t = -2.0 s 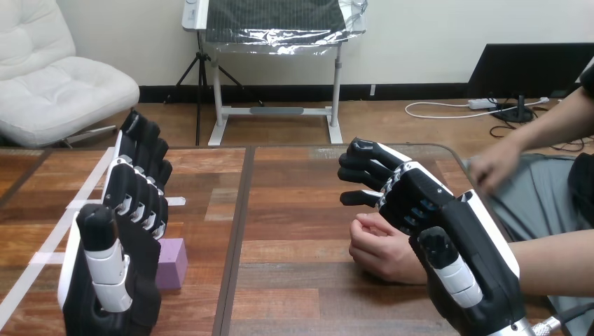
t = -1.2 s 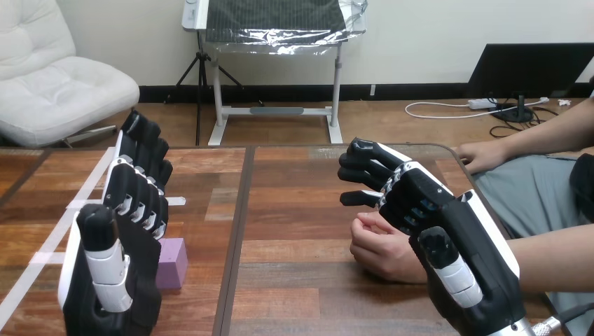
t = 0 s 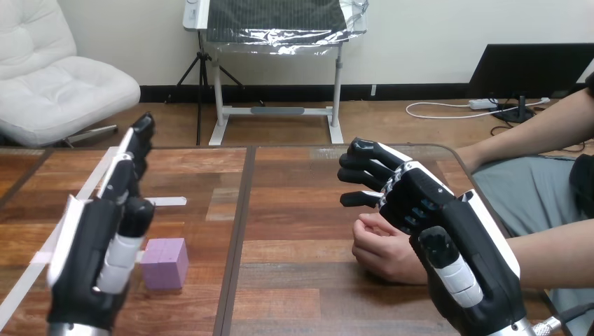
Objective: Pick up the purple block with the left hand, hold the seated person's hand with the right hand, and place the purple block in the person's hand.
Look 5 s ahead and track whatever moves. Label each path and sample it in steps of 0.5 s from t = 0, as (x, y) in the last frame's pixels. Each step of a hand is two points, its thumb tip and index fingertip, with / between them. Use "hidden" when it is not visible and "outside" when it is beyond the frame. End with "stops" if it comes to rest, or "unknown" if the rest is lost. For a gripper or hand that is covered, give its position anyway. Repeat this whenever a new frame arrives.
left robot hand: (140, 202)/(148, 115) (141, 191)/(143, 115) (145, 182)/(142, 118) (153, 176)/(143, 125) (170, 180)/(157, 144) (190, 194)/(176, 168) (198, 206)/(182, 185) (202, 217)/(183, 196) (205, 230)/(184, 206) (208, 246)/(185, 215) (206, 268)/(184, 219)
right robot hand: (430, 233)/(353, 146) (429, 233)/(353, 145) (429, 233)/(353, 144) (429, 232)/(353, 143) (431, 232)/(354, 143) (437, 230)/(359, 140) (444, 228)/(365, 138) stops

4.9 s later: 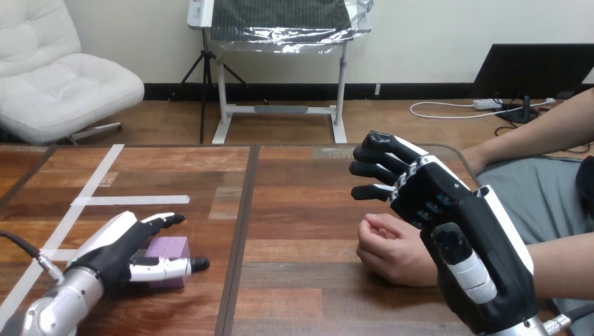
purple block: (165, 263) (165, 263) (165, 262) (164, 260) (161, 258) (158, 257) (157, 258) (158, 257) (163, 248) (176, 228) (190, 208)
left robot hand: (207, 264)/(183, 218) (203, 281)/(187, 223) (196, 282)/(185, 225) (189, 283)/(183, 227) (182, 278)/(179, 229) (179, 273)/(176, 233) (180, 273)/(174, 237) (181, 273)/(174, 237) (188, 264)/(179, 227) (204, 244)/(190, 203) (219, 227)/(205, 182)
right robot hand: (445, 228)/(368, 138) (445, 228)/(368, 138) (445, 228)/(368, 138) (445, 228)/(368, 138) (445, 227)/(368, 138) (445, 226)/(368, 138) (445, 226)/(368, 138) (445, 226)/(368, 136) (443, 226)/(368, 138) (433, 224)/(364, 144) (417, 224)/(361, 153)

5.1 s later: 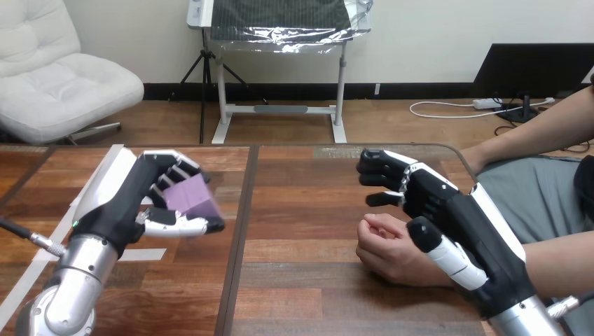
purple block: (192, 204) (198, 185) (201, 174) (203, 174) (201, 179) stops
left robot hand: (222, 224)/(208, 178) (229, 207)/(213, 157) (236, 197)/(219, 145) (238, 199)/(219, 146) (236, 204)/(217, 151) stops
right robot hand: (414, 224)/(361, 155) (406, 228)/(369, 159) (400, 237)/(376, 158) (407, 241)/(392, 166) (420, 253)/(413, 177) (432, 262)/(431, 187) (436, 270)/(437, 195) (437, 278)/(436, 197) (446, 291)/(437, 204) (450, 296)/(436, 210) (457, 301)/(439, 216)

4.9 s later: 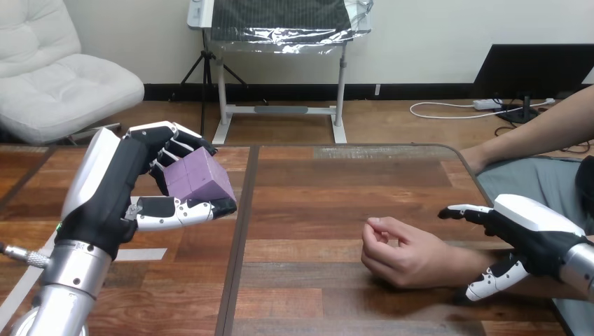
right robot hand: (456, 300)/(439, 214) (463, 306)/(439, 220) (467, 309)/(442, 231) (468, 310)/(445, 240) (469, 312)/(447, 243) (469, 314)/(447, 244) (469, 313)/(447, 245) (469, 313)/(453, 248) (469, 313)/(456, 249) (469, 312)/(458, 247) (468, 308)/(459, 245)
human hand on the left: (368, 220)/(366, 226) (368, 219)/(366, 226) (368, 219)/(366, 226) (368, 219)/(366, 226) (368, 219)/(365, 226) (367, 220)/(364, 226) (365, 221)/(363, 226) (365, 222)/(363, 227) (366, 223)/(363, 228) (368, 220)/(355, 231) (372, 220)/(351, 236)

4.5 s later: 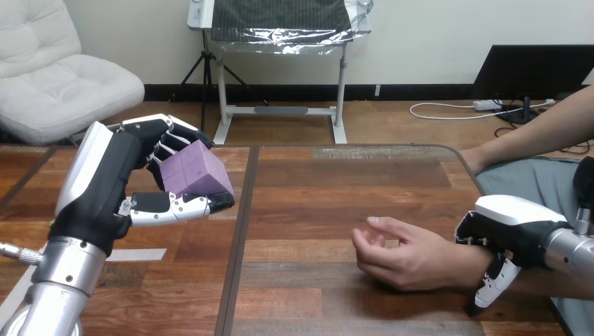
purple block: (197, 174) (202, 177) (207, 179) (215, 183) (228, 187) (239, 188) (247, 186) (255, 184) (270, 179) (291, 173) (309, 166)
left robot hand: (233, 200)/(213, 145) (237, 201)/(216, 148) (241, 202)/(220, 151) (248, 203)/(228, 156) (258, 205)/(241, 162) (267, 204)/(251, 163) (275, 202)/(259, 162) (283, 199)/(267, 160) (298, 194)/(281, 155) (318, 189)/(300, 147) (335, 183)/(316, 139)
right robot hand: (469, 312)/(458, 247) (468, 308)/(459, 245) (467, 305)/(461, 243) (464, 297)/(460, 236) (458, 285)/(455, 224) (449, 276)/(446, 215) (438, 269)/(435, 209) (428, 263)/(423, 203) (417, 257)/(412, 197) (407, 252)/(402, 191) (399, 247)/(394, 186)
human hand on the left: (368, 220)/(355, 231) (372, 220)/(351, 236) (377, 219)/(347, 241) (379, 212)/(340, 241) (377, 195)/(331, 233) (368, 184)/(319, 231) (354, 177)/(305, 232) (340, 169)/(292, 233) (329, 159)/(285, 224) (322, 148)/(282, 209) (316, 136)/(284, 194)

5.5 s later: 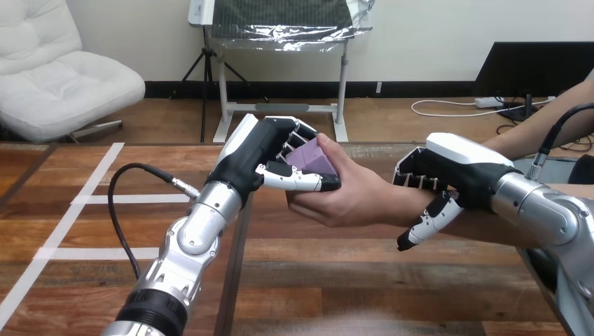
purple block: (312, 164) (317, 169) (321, 173) (325, 176) (325, 172) (325, 175) (327, 181) (330, 187) (330, 190) stops
left robot hand: (339, 182)/(319, 137) (343, 187)/(325, 142) (347, 190)/(329, 145) (351, 194)/(333, 148) (357, 181)/(346, 147) (352, 168)/(346, 148) (335, 159)/(333, 151) (312, 161)/(311, 153) (287, 164)/(287, 149) (261, 166)/(263, 145) (229, 168)/(237, 145)
right robot hand: (400, 247)/(394, 186) (402, 251)/(397, 189) (405, 254)/(399, 193) (408, 258)/(401, 197) (395, 251)/(394, 190) (388, 248)/(389, 189) (387, 249)/(390, 193) (389, 247)/(391, 189) (390, 231)/(389, 173) (391, 216)/(386, 156) (399, 195)/(387, 141)
human hand on the left: (319, 135)/(288, 190) (324, 140)/(292, 194) (328, 143)/(296, 197) (332, 147)/(300, 200) (334, 143)/(298, 196) (334, 145)/(297, 193) (335, 151)/(298, 191) (337, 157)/(300, 189) (338, 160)/(300, 192) stops

